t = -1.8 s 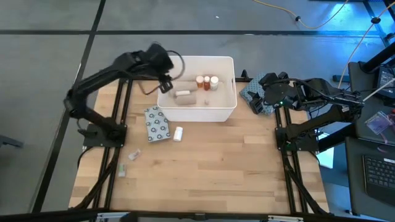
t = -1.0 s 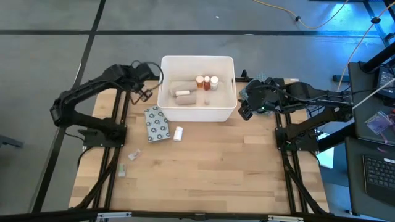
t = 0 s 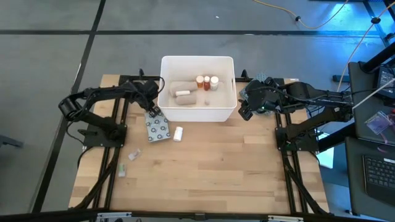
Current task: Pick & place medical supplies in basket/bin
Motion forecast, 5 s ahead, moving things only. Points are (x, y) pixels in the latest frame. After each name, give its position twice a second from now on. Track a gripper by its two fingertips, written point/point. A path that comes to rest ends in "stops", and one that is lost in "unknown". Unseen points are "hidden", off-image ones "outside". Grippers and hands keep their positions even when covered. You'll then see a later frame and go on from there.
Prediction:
gray patterned box: (157, 124) (166, 139) (177, 149) (187, 154) (189, 155) (191, 156) (192, 157) (192, 157) (195, 158) (199, 161) (198, 162)
robot's left gripper: (151, 107)/(151, 107) (153, 128)/(153, 128) (159, 151)/(159, 151) (175, 164)/(175, 164) (172, 146)/(172, 146) (173, 154)/(173, 154) (178, 165)/(178, 165) (180, 155)/(180, 155) (183, 153)/(183, 153) (188, 158)/(188, 158) (189, 157)/(189, 157)
robot's right gripper: (239, 100)/(248, 90) (236, 102)/(245, 92) (222, 123)/(228, 111) (208, 159)/(214, 148) (193, 171)/(201, 161) (192, 175)/(202, 170) (214, 173)/(223, 166) (208, 163)/(212, 160) (206, 158)/(212, 156) (206, 164)/(213, 162) (199, 165)/(206, 163)

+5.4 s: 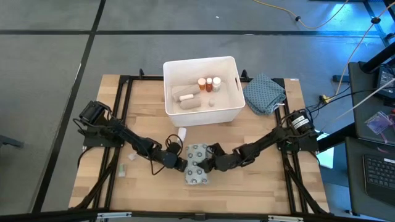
gray patterned box: (196, 164) (196, 162) (196, 162) (199, 145) (207, 111) (215, 78) (211, 83) (213, 98) (211, 104) (211, 107) (211, 109)
robot's left gripper: (187, 165)/(187, 165) (188, 164)/(188, 164) (185, 162)/(188, 164) (182, 164)/(185, 166) (180, 158)/(182, 161) (178, 132)/(179, 135) (168, 115)/(169, 118) (165, 111)/(167, 114) stops
robot's right gripper: (197, 164)/(202, 162) (194, 163)/(197, 161) (194, 163)/(197, 161) (194, 161)/(196, 157) (203, 140)/(203, 134) (215, 84)/(218, 77) (211, 89)/(210, 82) (214, 105)/(211, 99) (213, 108)/(211, 103) (212, 109)/(210, 102) (215, 112)/(212, 104)

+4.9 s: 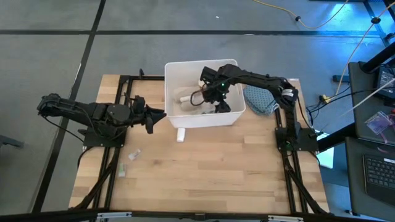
robot's left gripper: (165, 111)/(166, 114) (165, 110)/(167, 113) (163, 108)/(165, 112) (168, 124)/(168, 128) (169, 125)/(169, 129) (167, 133)/(166, 140) (155, 143)/(155, 150) (131, 147)/(134, 152) (132, 152)/(136, 158) (136, 153)/(140, 159) (152, 151)/(154, 156)
robot's right gripper: (216, 113)/(212, 105) (216, 114)/(212, 104) (207, 103)/(204, 90) (202, 117)/(197, 101) (207, 160)/(202, 143) (202, 160)/(203, 144) (202, 159)/(207, 146) (200, 151)/(205, 140) (200, 152)/(205, 140) (200, 152)/(205, 140) (197, 152)/(201, 141)

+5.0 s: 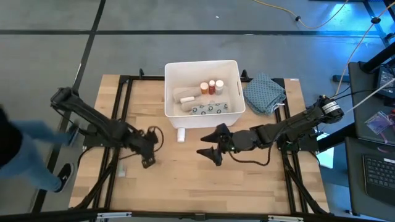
small clear bottle: hidden (154, 102) (163, 96) (166, 96) (168, 97) (169, 96) (170, 96) (183, 94) (206, 61) (200, 70) hidden
robot's left gripper: (152, 151)/(154, 156) (160, 98)/(157, 102) (168, 88)/(164, 91) (170, 90)/(166, 93) (171, 92)/(168, 95) (172, 89)/(168, 93) (171, 86)/(167, 92) (150, 78)/(149, 85) (154, 97)/(157, 104) (151, 87)/(156, 93) (154, 81)/(159, 85)
robot's right gripper: (197, 152)/(201, 141) (193, 129)/(200, 108) (171, 113)/(181, 95) (167, 111)/(177, 94) (165, 108)/(176, 91) (168, 104)/(173, 95) (170, 102)/(174, 95) (181, 99)/(186, 93) (212, 61)/(219, 57) (196, 73)/(199, 68) (217, 89)/(219, 85)

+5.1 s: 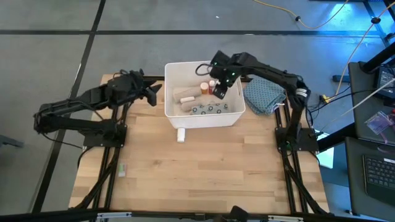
robot's left gripper: (156, 81)/(161, 85) (161, 82)/(166, 86) (160, 81)/(165, 85) (160, 88)/(164, 94) (157, 110)/(159, 117) (142, 140)/(142, 145) (136, 153)/(139, 156) (127, 163)/(132, 165) (122, 163)/(127, 166) (118, 166)/(128, 168) (118, 166)/(128, 166)
robot's right gripper: (218, 92)/(220, 88) (218, 101)/(221, 97) (216, 102)/(219, 98) (215, 103)/(219, 96) (202, 84)/(208, 76) (187, 116)/(192, 106) (186, 145)/(190, 132) (195, 160)/(195, 148) stops

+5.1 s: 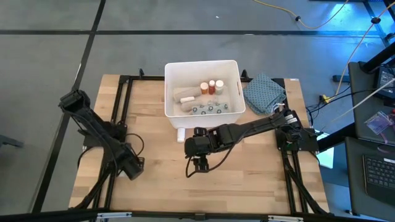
small clear bottle with green label: (122, 170) (122, 171) (129, 167) (153, 143) (153, 113) (158, 103) (161, 102) (162, 103) (162, 104) (162, 102) (166, 99)
robot's left gripper: (120, 166)/(130, 167) (120, 166)/(128, 167) (127, 167)/(133, 168) (158, 135)/(160, 136) (152, 103)/(147, 106) (160, 93)/(154, 95) (161, 94)/(155, 95) (161, 95)/(156, 96) (161, 96)/(155, 98) (160, 95)/(154, 99) (146, 83)/(145, 89)
robot's right gripper: (192, 160)/(192, 148) (192, 160)/(192, 148) (194, 159)/(195, 147) (193, 147)/(193, 133) (174, 129)/(176, 112) (162, 121)/(166, 105) (161, 117)/(166, 101) (161, 116)/(166, 100) (161, 112)/(166, 98) (162, 108)/(166, 100) (170, 103)/(173, 95)

